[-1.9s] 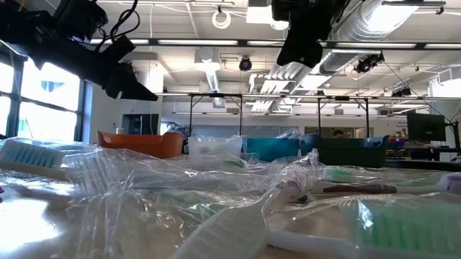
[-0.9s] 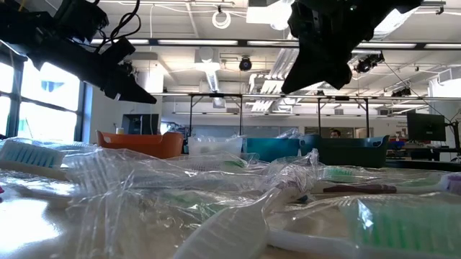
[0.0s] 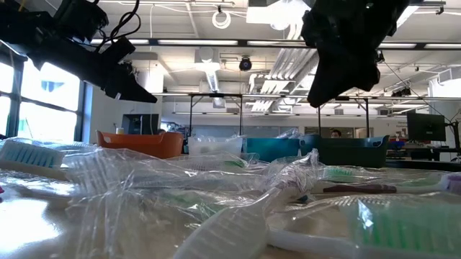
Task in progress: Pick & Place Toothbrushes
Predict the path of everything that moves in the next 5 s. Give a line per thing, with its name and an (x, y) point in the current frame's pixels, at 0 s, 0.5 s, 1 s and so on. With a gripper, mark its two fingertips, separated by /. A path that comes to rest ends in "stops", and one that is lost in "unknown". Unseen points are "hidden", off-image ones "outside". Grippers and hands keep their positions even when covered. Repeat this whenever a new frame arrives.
wrapped purple toothbrush: (330, 170) (330, 170) (330, 170) (330, 170) (329, 170) (329, 169) (323, 147) (330, 93) (364, 99) (359, 111) (348, 116)
robot's right gripper: (311, 101)/(313, 105) (347, 131)/(352, 139) (368, 148)/(372, 153) (372, 166)/(376, 171) (370, 187)/(373, 187) (371, 184)/(371, 184) (360, 156)/(360, 156) (363, 101)/(364, 102) (402, 101)/(403, 101) (399, 109)/(399, 109) (384, 103)/(384, 103)

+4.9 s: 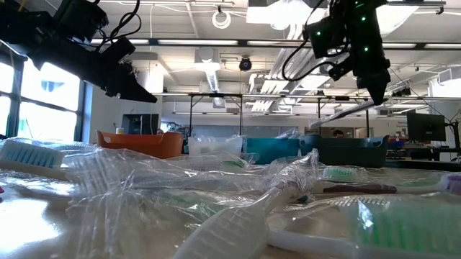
wrapped purple toothbrush: (348, 113) (347, 127) (347, 144) (346, 150) stops
robot's right gripper: (382, 103)/(382, 102) (381, 114)/(381, 114) (377, 118)/(375, 113) (366, 112)/(364, 108) (367, 121)/(367, 121) (356, 129)/(356, 129) (361, 128)/(361, 128) (357, 125)/(357, 125) (374, 120)/(374, 120) (381, 143)/(381, 143) (354, 148)/(354, 148)

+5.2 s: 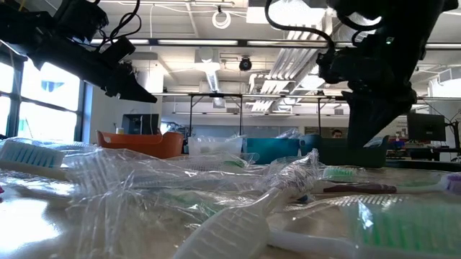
robot's right gripper: (351, 150)/(351, 150) (363, 155)/(363, 155) (363, 155)/(363, 155) (362, 154)/(362, 154) (331, 100)/(331, 100) (377, 97)/(377, 97) (432, 110)/(432, 110) (443, 116)/(439, 119) outside/(456, 144) outside outside

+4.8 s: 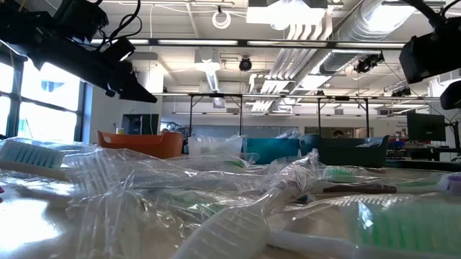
wrapped green toothbrush: (401, 179) (402, 179) (402, 179) (402, 179) (402, 179) (402, 179) (402, 179) (402, 178) (402, 168) (389, 125) (327, 94)
robot's right gripper: outside outside outside outside outside outside outside outside outside outside (359, 71)/(359, 72)

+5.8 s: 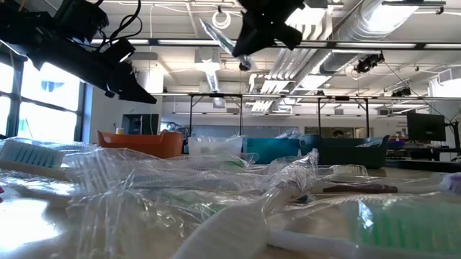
wrapped green toothbrush: (226, 44) (212, 73) (212, 109) (218, 112) (217, 125) (215, 144) stops
robot's right gripper: (237, 55)/(239, 56) (220, 88)/(221, 88) (216, 119)/(217, 119) (224, 126)/(225, 126) (223, 126)/(227, 126) (218, 121)/(228, 123) (212, 94)/(218, 97) (209, 89)/(215, 93) (209, 87)/(211, 88) (200, 80)/(201, 80) (215, 58)/(215, 58)

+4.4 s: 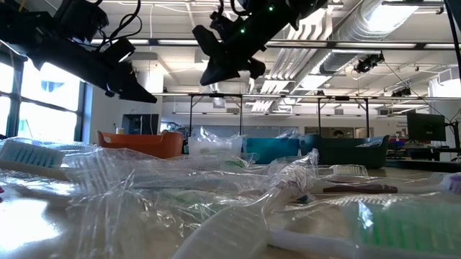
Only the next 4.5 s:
robot's left gripper: (156, 100)/(156, 100) (154, 103)/(155, 103) (154, 104)/(154, 104) (148, 113)/(149, 113) (145, 118)/(145, 118) (145, 119)/(145, 119) (145, 120)/(145, 119) (150, 104)/(150, 104) (168, 89)/(168, 89) (201, 108)/(201, 108)
robot's right gripper: (204, 81)/(204, 82) (208, 60)/(208, 60) (257, 45)/(257, 45) (314, 43)/(314, 43) (320, 41)/(320, 41) (321, 50)/(321, 50) (329, 27)/(329, 27) (342, 50)/(342, 50) (341, 53)/(341, 53) (341, 54)/(341, 54)

